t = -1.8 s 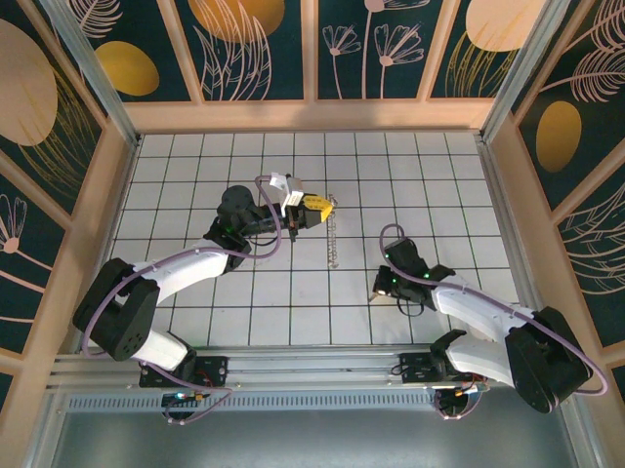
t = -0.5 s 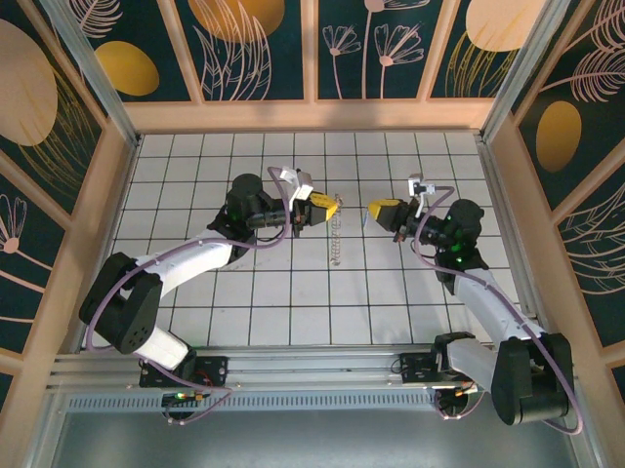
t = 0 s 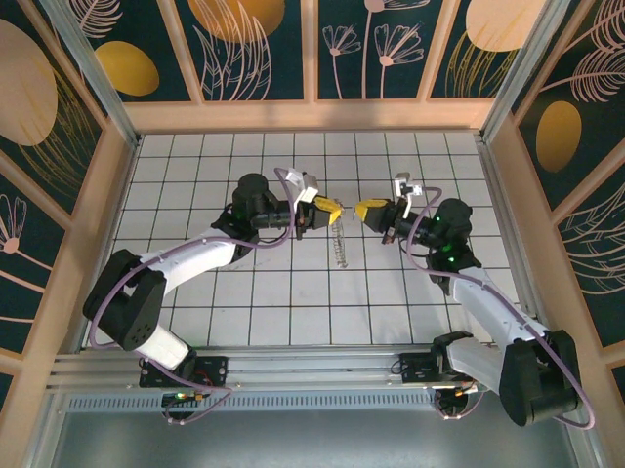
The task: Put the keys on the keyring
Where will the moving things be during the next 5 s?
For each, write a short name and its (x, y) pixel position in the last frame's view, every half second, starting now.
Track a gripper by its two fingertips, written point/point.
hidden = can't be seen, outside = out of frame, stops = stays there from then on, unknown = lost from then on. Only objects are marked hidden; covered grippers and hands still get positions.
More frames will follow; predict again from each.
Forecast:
large metal keyring with small rings: (339, 233) (341, 232) (341, 233) (340, 232) (340, 231) (341, 232) (339, 222) (336, 213) stops
key with blue tag: (355, 216) (347, 216) (348, 217) (349, 218) (348, 219) (347, 216) (345, 210) (343, 204) stops
robot's left gripper: (340, 210)/(340, 210) (343, 207)/(343, 208) (344, 209)/(344, 210) (343, 208)/(343, 209) (343, 206)/(343, 206) (342, 206)/(342, 206) (341, 194)/(341, 194) (338, 187)/(338, 187) stops
robot's right gripper: (358, 206)/(358, 206) (350, 204)/(350, 204) (349, 205)/(349, 204) (350, 203)/(350, 203) (352, 206)/(353, 206) (350, 209)/(350, 208) (362, 202)/(367, 199) (367, 186)/(372, 182) (348, 185)/(352, 182) (355, 181)/(360, 175) (348, 184)/(351, 180)

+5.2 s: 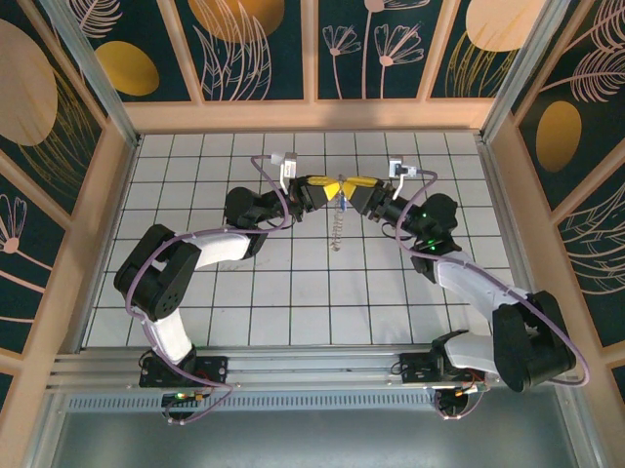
large metal keyring with small rings: (338, 214) (338, 212) (335, 209) (335, 205) (328, 206) stops
key with blue tag: (343, 202) (341, 202) (345, 198) (344, 192) (338, 190) (337, 190) (334, 189) (334, 189) (337, 189) (336, 187) (335, 184)
robot's left gripper: (338, 184)/(338, 185) (337, 183)/(337, 183) (334, 176)/(335, 181) (322, 155)/(327, 164) (322, 163)/(326, 172) (325, 170)/(327, 176) (327, 168)/(329, 173) (328, 169)/(329, 173) (329, 173)/(329, 173) (330, 178)/(330, 178) (329, 170)/(329, 170)
robot's right gripper: (345, 184)/(348, 180) (342, 184)/(342, 184) (343, 182)/(343, 181) (342, 173)/(342, 173) (336, 173)/(336, 173) (335, 174)/(335, 174) (335, 173)/(335, 173) (334, 173)/(334, 173) (333, 173)/(333, 173) (350, 173)/(353, 171) (339, 186)/(342, 183)

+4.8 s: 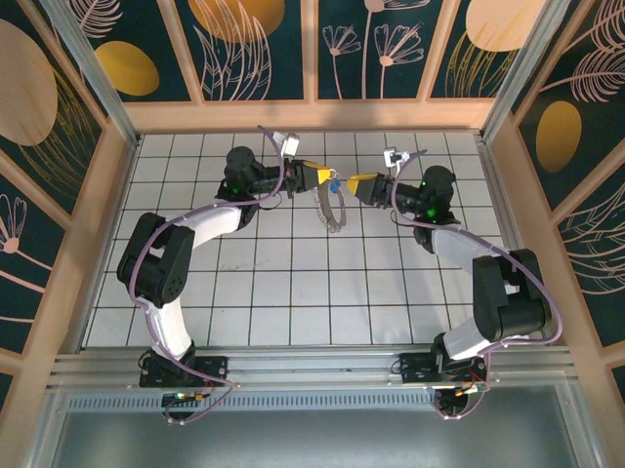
robot's left gripper: (329, 172)/(329, 172) (329, 170)/(329, 170) (329, 170)/(329, 170) (330, 169)/(330, 169) (330, 169)/(330, 169) (329, 169)/(329, 169) (324, 168)/(324, 168) (319, 160)/(319, 160) (322, 162)/(322, 162) stops
robot's right gripper: (349, 182)/(352, 179) (336, 185)/(340, 181) (332, 186)/(336, 184) (331, 188)/(331, 188) (325, 199)/(325, 199) (320, 203)/(324, 199) (355, 184)/(361, 178) (348, 161)/(352, 160) (334, 154)/(338, 153) (330, 156)/(333, 155) (329, 161)/(330, 161)

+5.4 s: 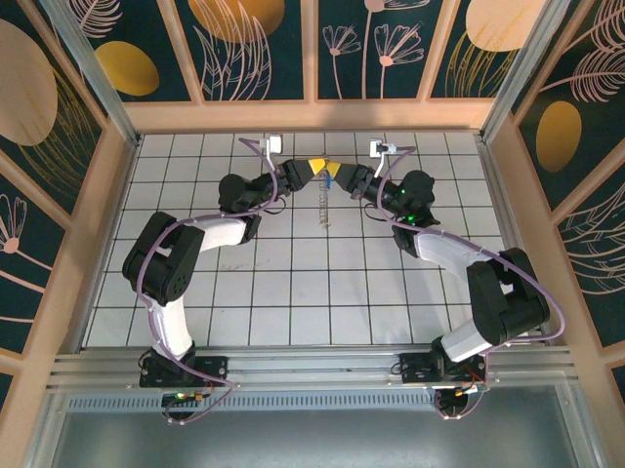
robot's left gripper: (324, 162)/(324, 162) (324, 162)/(324, 162) (323, 160)/(323, 160) (314, 148)/(317, 151) (315, 151)/(320, 155) (319, 158)/(323, 161) (321, 157)/(324, 160) (321, 163)/(323, 165) (322, 164)/(323, 165) (324, 166)/(324, 166) (328, 168)/(328, 168)
robot's right gripper: (330, 165)/(330, 164) (329, 165)/(330, 165) (328, 162)/(328, 162) (335, 161)/(335, 161) (334, 163)/(334, 163) (331, 165)/(331, 165) (328, 166)/(328, 166) (328, 166)/(328, 166) (327, 165)/(327, 165) (327, 166)/(327, 166) (343, 167)/(346, 166)

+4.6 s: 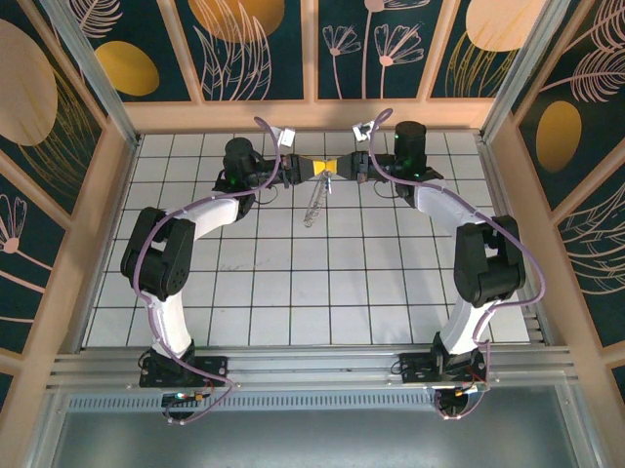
large metal keyring with small rings: (318, 194) (334, 196) (334, 195) (332, 194) (327, 193) stops
robot's right gripper: (327, 165)/(327, 165) (346, 168)/(350, 167) (340, 190)/(348, 187) (333, 183)/(341, 178) (330, 183)/(330, 183) (323, 185)/(323, 185) (336, 193)/(342, 188) (348, 165)/(354, 163) (339, 160)/(343, 159) (334, 159)/(336, 159) (333, 159)/(333, 159)

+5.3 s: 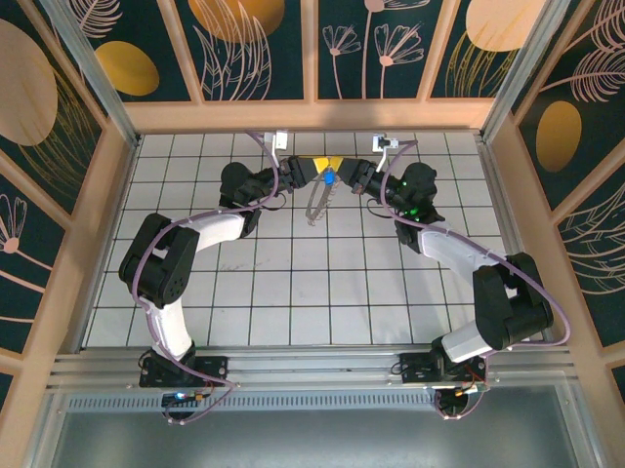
large metal keyring with small rings: (323, 192) (338, 180) (331, 193) (327, 193) (325, 192) (325, 196) (324, 198) (324, 199) (326, 198) stops
key with blue tag: (329, 176) (344, 168) (340, 181) (335, 178) stops
robot's left gripper: (327, 161)/(328, 161) (311, 148)/(315, 152) (319, 153)/(323, 158) (323, 161)/(325, 164) (324, 155)/(325, 158) (322, 157)/(324, 159) (324, 161)/(325, 164) (328, 165)/(328, 167) stops
robot's right gripper: (333, 159)/(333, 159) (344, 149)/(344, 149) (339, 162)/(339, 162) (335, 161)/(335, 161) (330, 163)/(330, 162) (330, 166)/(330, 166) (330, 165)/(330, 165) (330, 165)/(330, 165) (331, 166)/(331, 166) (348, 164)/(349, 163) (345, 183)/(350, 180)

